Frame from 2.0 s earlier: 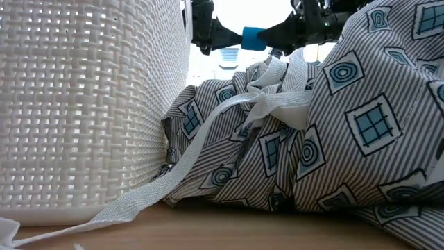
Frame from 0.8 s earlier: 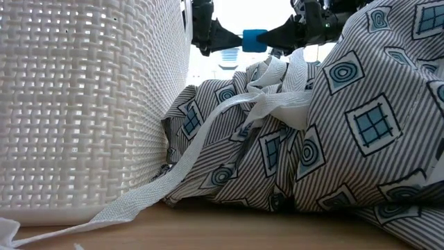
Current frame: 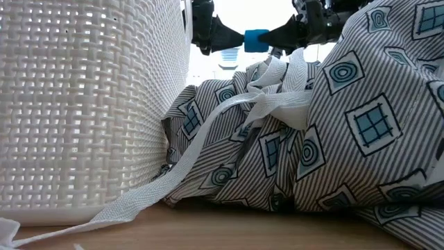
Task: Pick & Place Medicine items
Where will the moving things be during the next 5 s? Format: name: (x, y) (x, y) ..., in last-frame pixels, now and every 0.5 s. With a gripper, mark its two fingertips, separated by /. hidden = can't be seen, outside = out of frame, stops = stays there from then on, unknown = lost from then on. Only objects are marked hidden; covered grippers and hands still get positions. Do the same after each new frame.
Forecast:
blue bandage roll: (257, 41) (287, 49) hidden hidden hidden hidden hidden hidden hidden hidden hidden
left gripper: (246, 39)/(243, 42) (244, 41)/(241, 46) (244, 42)/(240, 47) (244, 43)/(240, 48) (243, 47)/(239, 52) (242, 51)/(238, 56) (241, 54)/(237, 59) (240, 57)/(235, 62) stops
right gripper: (258, 37)/(260, 42) (288, 45)/(289, 50) (323, 61)/(321, 65) (355, 77)/(351, 82) (370, 96)/(364, 100) (375, 109)/(368, 113) (377, 114)/(369, 117) (381, 115)/(366, 119) (384, 114)/(364, 118) (385, 111)/(363, 116) (376, 97)/(355, 102)

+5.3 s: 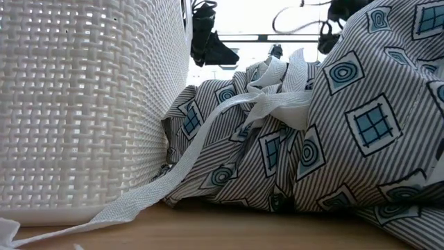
left gripper: (239, 58)/(235, 63) (239, 58)/(235, 62) (238, 60)/(234, 65) (237, 64)/(233, 69) (232, 66)/(228, 71) (208, 72)/(205, 78) (175, 79)/(174, 85) (151, 86)/(152, 92) (130, 95)/(133, 101) (118, 104)/(123, 109) (113, 112)/(118, 117)
right gripper: (371, 89)/(350, 94) (357, 85)/(337, 90) stops

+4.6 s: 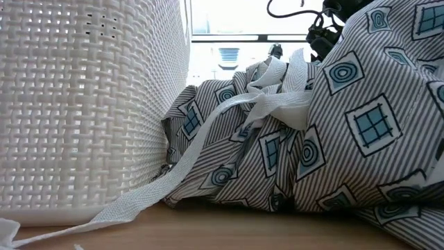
left gripper: (116, 106)/(121, 111) (112, 113)/(117, 118) (111, 117)/(116, 122) (111, 119)/(116, 123) (111, 120)/(116, 125) (111, 121)/(116, 126) (111, 122)/(116, 127) (111, 124)/(116, 128) (111, 125)/(116, 128) (111, 124)/(116, 128) (112, 119)/(116, 123)

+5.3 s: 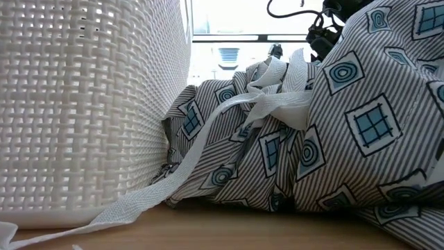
dark green bandage roll: hidden hidden hidden hidden (213, 65) (237, 62) (245, 54) (248, 47) (248, 47) (246, 51) (242, 62)
left gripper: (112, 113)/(117, 117) (126, 95)/(129, 100) (139, 78)/(140, 83) (172, 63)/(169, 69) (223, 58)/(210, 63) (248, 55)/(240, 61) (254, 45)/(247, 51) (255, 35)/(248, 42) (254, 36)/(248, 42) (253, 41)/(247, 46) (251, 53)/(245, 58)
right gripper: (355, 84)/(336, 90) (355, 84)/(336, 90) (355, 84)/(336, 90) (355, 84)/(336, 90) (355, 84)/(336, 90) (355, 84)/(336, 90) (350, 84)/(332, 89) (340, 85)/(324, 88) (320, 84)/(309, 86) (305, 80)/(298, 82) (300, 77)/(293, 77)

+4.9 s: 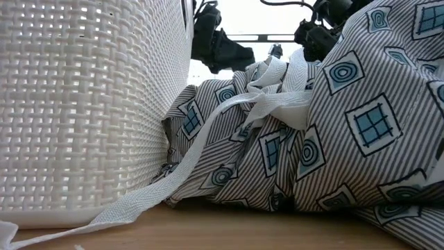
dark green bandage roll: (242, 62) (242, 62) (242, 62) (246, 53) (247, 52) stops
left gripper: (251, 53)/(245, 58) (251, 53)/(245, 58) (251, 53)/(245, 58) (255, 44)/(248, 50) (255, 43)/(248, 49) stops
right gripper: (304, 78)/(297, 81) (284, 69)/(280, 65) (281, 68)/(277, 63) (283, 74)/(281, 72) (280, 86)/(277, 82) (267, 78)/(265, 72) (252, 69)/(254, 60) (245, 66)/(251, 57) stops

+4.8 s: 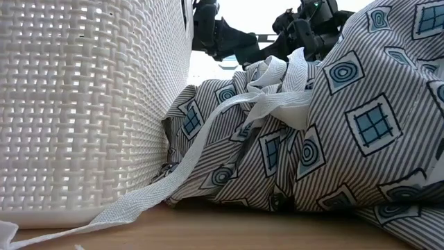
right gripper: (243, 66)/(250, 56) (243, 66)/(250, 55) (243, 66)/(250, 55) (242, 67)/(249, 54) (243, 67)/(250, 54) (246, 62)/(252, 54) (241, 63)/(246, 48) stops

